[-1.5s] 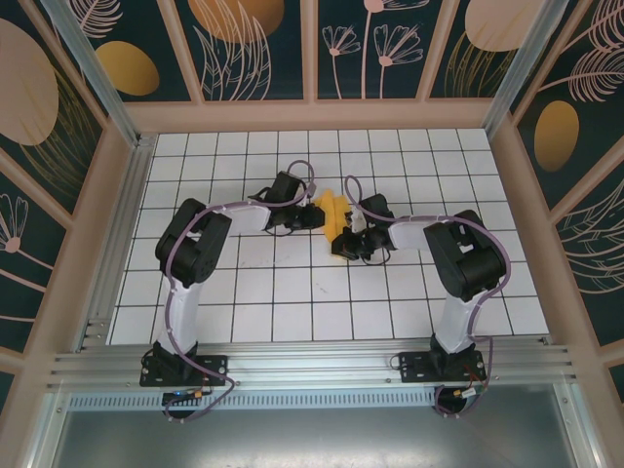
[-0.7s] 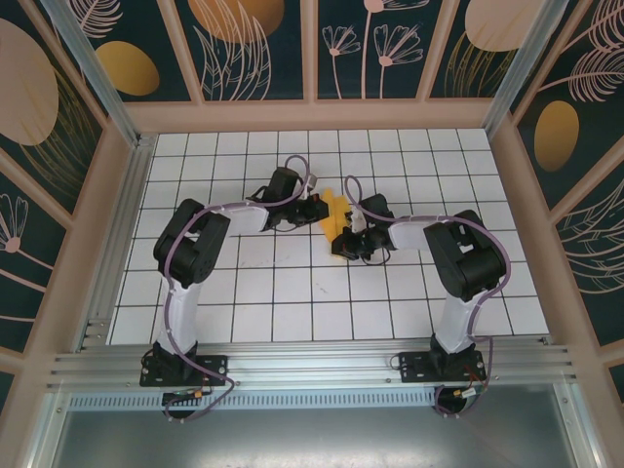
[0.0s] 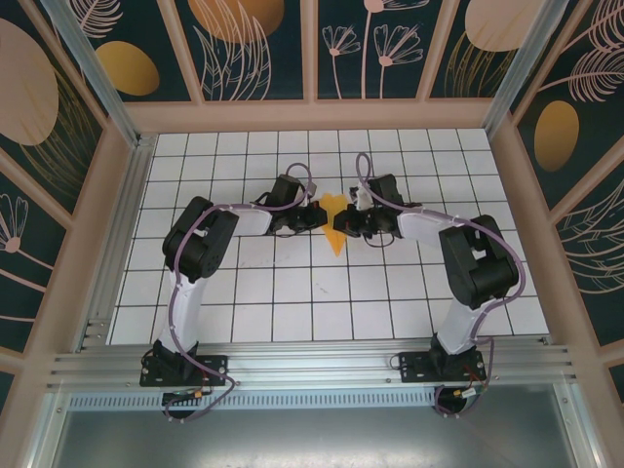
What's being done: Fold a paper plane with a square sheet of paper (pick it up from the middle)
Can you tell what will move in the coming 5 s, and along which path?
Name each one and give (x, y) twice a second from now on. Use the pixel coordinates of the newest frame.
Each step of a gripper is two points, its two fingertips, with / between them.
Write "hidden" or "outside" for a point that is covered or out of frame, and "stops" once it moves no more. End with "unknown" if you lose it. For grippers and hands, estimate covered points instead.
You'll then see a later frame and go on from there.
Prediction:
robot's left gripper: (327, 221)/(327, 220) (327, 221)/(327, 221) (333, 213)/(333, 213) (333, 213)/(334, 213) (336, 207)/(336, 207) (336, 207)/(336, 207) (336, 201)/(338, 200) (335, 191)/(338, 190) (321, 173)/(328, 172) (322, 184)/(324, 183) (329, 222)/(338, 221)
robot's right gripper: (332, 227)/(333, 228) (332, 240)/(333, 240) (333, 241)/(333, 241) (333, 241)/(334, 241) (334, 243)/(335, 243) (337, 249)/(337, 249) (337, 249)/(337, 249) (337, 249)/(337, 249) (338, 250)/(339, 250) (348, 221)/(355, 224) (356, 228)/(364, 233)

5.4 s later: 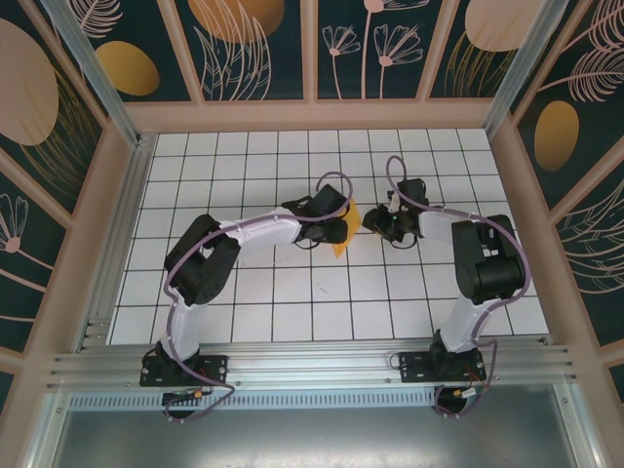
yellow paper: (340, 221) (340, 221) (341, 222) (343, 223) (341, 224) (335, 226) (330, 229) stops
robot's left gripper: (329, 233)/(340, 234) (327, 239)/(337, 240) (335, 242)/(336, 242) (335, 241)/(335, 240) (339, 245)/(339, 244) (335, 250)/(337, 248) (329, 253)/(335, 249) (314, 253)/(321, 249) (315, 247)/(322, 244) (314, 247)/(321, 244) (309, 247)/(317, 243)
robot's right gripper: (364, 225)/(373, 230) (365, 220)/(373, 225) (369, 217)/(378, 222) (382, 223)/(390, 228) (364, 240)/(366, 241) (348, 239)/(350, 240) (341, 234)/(343, 235) (344, 236)/(346, 237) (343, 241)/(344, 241) (341, 247)/(341, 247) (341, 248)/(342, 248)

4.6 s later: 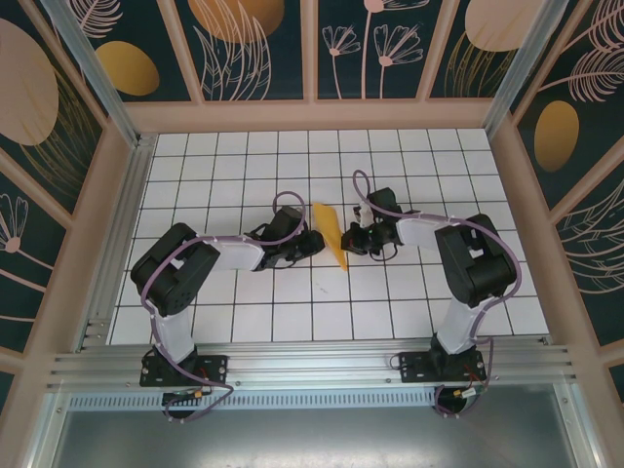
robot's left gripper: (313, 247)/(321, 243) (306, 247)/(315, 244) (313, 245)/(322, 240) (313, 246)/(322, 239) (312, 243)/(321, 238) (318, 238)/(319, 238) (320, 235)/(321, 235) (320, 235)/(321, 235) (321, 236)/(321, 235) (316, 237)/(323, 233) (312, 228)/(324, 221)
robot's right gripper: (341, 248)/(341, 248) (341, 247)/(342, 247) (342, 247)/(342, 247) (342, 247)/(342, 247) (342, 247)/(342, 247) (340, 239)/(345, 240) (330, 251)/(341, 247) (329, 256)/(340, 249) (333, 249)/(335, 248) stops

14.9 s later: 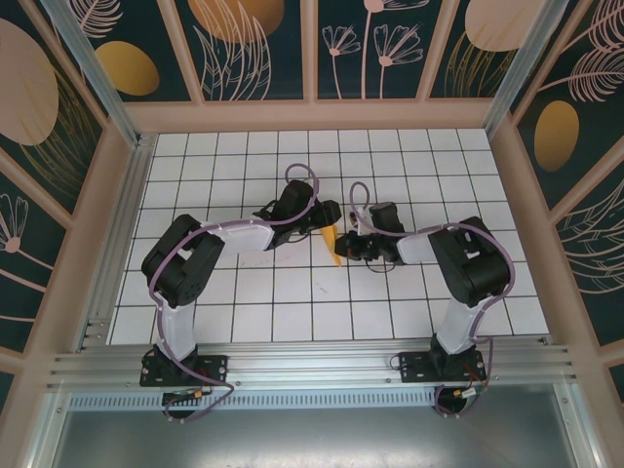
yellow paper: (328, 231) (329, 231) (330, 231) (332, 231) (334, 231) (335, 231) (336, 231) (337, 231) (338, 231) stops
robot's left gripper: (325, 214)/(337, 211) (326, 220)/(337, 217) (327, 223)/(338, 220) (327, 225)/(339, 222) (330, 225)/(341, 222) (330, 219)/(342, 217) (332, 212)/(342, 210) (336, 221)/(346, 219) stops
robot's right gripper: (332, 249)/(333, 249) (335, 249)/(335, 249) (334, 249)/(335, 249) (335, 249)/(335, 249) (338, 249)/(338, 250) (338, 248)/(338, 249) (341, 246)/(341, 247) (341, 250)/(342, 250) (341, 250)/(342, 250) (344, 246)/(345, 248) (348, 239)/(348, 240)

